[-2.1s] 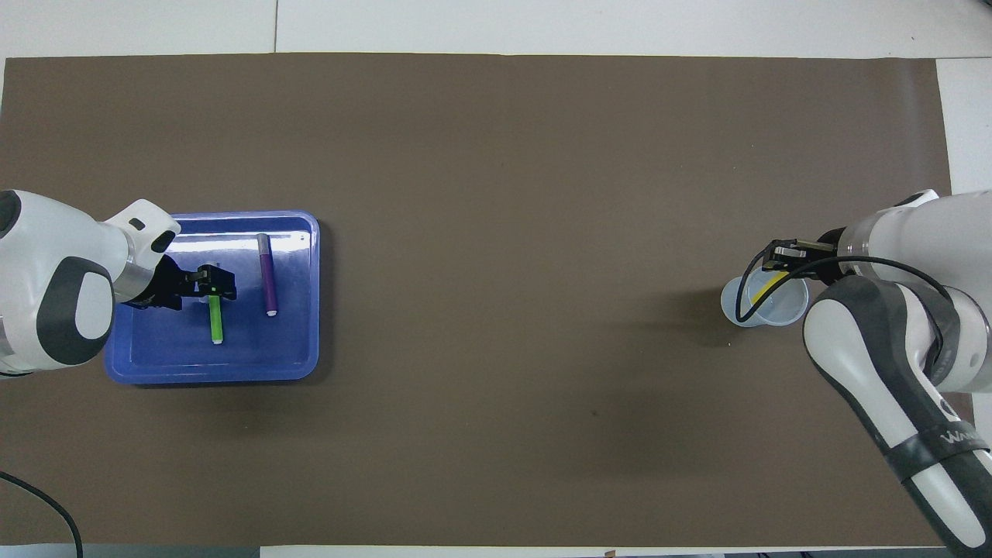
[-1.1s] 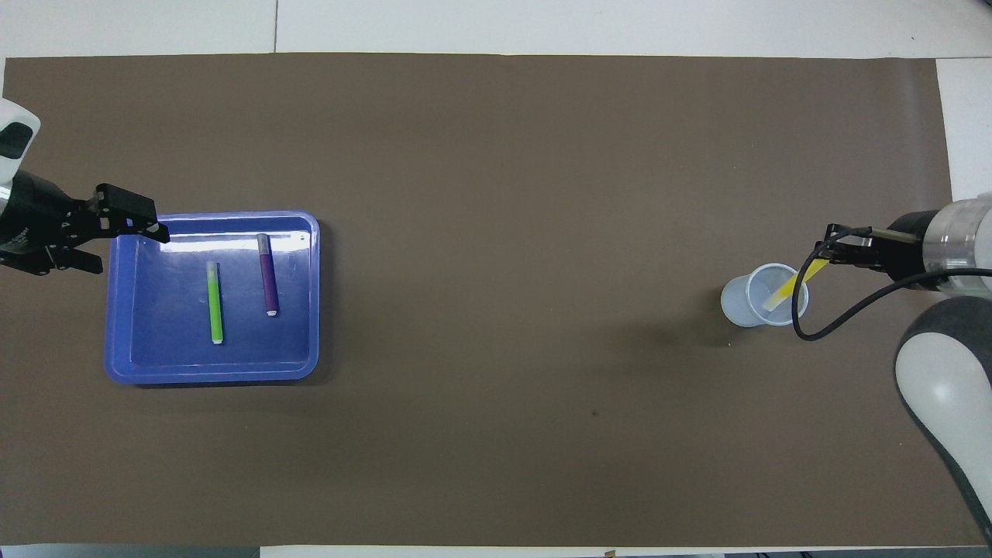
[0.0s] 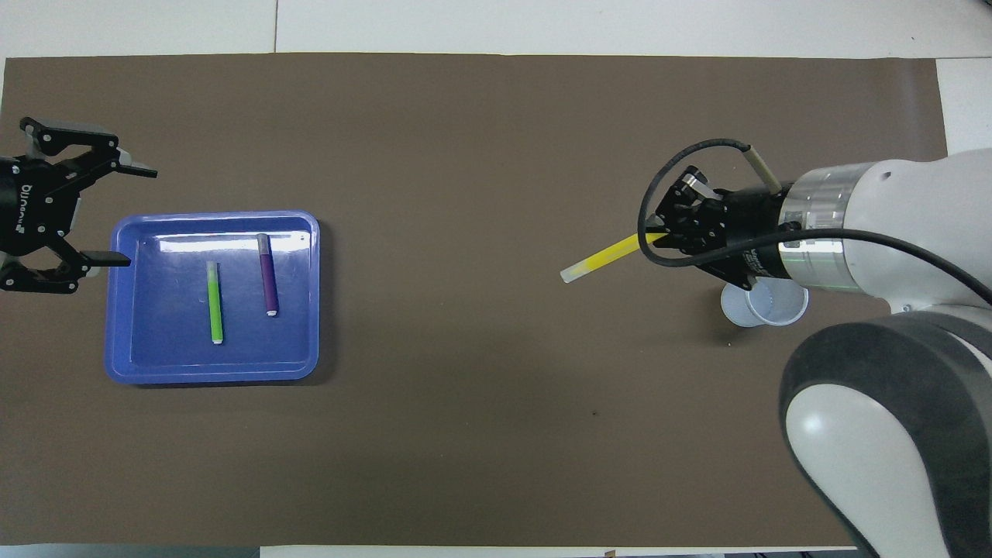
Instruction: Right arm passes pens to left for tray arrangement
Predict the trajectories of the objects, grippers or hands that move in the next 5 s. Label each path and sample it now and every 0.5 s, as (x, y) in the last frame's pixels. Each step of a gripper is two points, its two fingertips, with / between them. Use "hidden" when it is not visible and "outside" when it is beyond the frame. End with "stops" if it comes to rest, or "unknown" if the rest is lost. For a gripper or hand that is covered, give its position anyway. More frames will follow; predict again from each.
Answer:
yellow pen: (611, 256) (415, 206) (342, 240) (301, 277) (282, 281) (282, 279) (282, 280) (280, 287) (278, 288) (265, 278) (195, 264)
robot's left gripper: (142, 160)/(129, 247) (172, 160)/(185, 262) (217, 179)/(245, 280) (247, 216)/(279, 313) (257, 248)/(285, 338) (261, 257)/(285, 333) (264, 268)/(280, 318) (264, 279)/(270, 298) (264, 279)/(270, 297) (243, 271)/(249, 289) (136, 253)/(138, 271)
robot's right gripper: (594, 218)/(588, 204) (479, 207)/(477, 190) (394, 248)/(391, 231) (357, 278)/(353, 261) (343, 278)/(340, 261) (343, 278)/(340, 261) (343, 279)/(340, 262) (341, 285)/(337, 268) (350, 286)/(343, 249) (464, 274)/(440, 186) (636, 254)/(583, 191)

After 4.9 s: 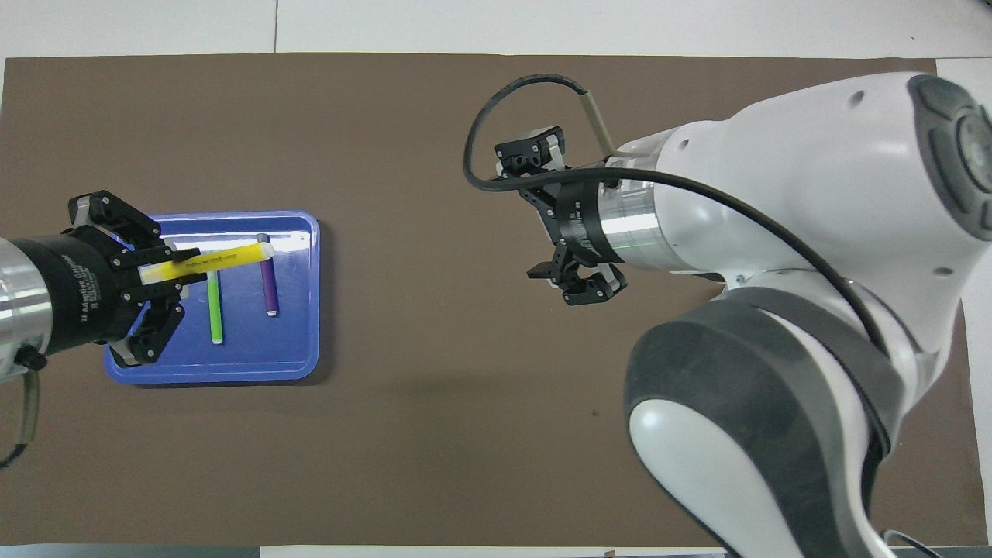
yellow pen: (208, 262) (144, 281) (143, 314) (150, 309) (160, 306) stops
robot's left gripper: (148, 251)/(152, 269) (135, 284)/(129, 298) (134, 298)/(124, 306) (150, 298)/(139, 301) (165, 296)/(155, 298) (175, 291)/(134, 299) (145, 261)/(84, 273) (109, 248)/(32, 262) (72, 300)/outside (71, 283)/outside (96, 280)/(8, 293)
robot's right gripper: (608, 257)/(560, 188) (755, 233)/(687, 198) (894, 213)/(817, 193) (973, 225)/(885, 206) outside/(899, 215) (973, 234)/(879, 218) (969, 240)/(876, 224) (960, 258)/(868, 242) (959, 258)/(867, 242) (956, 257)/(865, 242) (949, 256)/(859, 244)

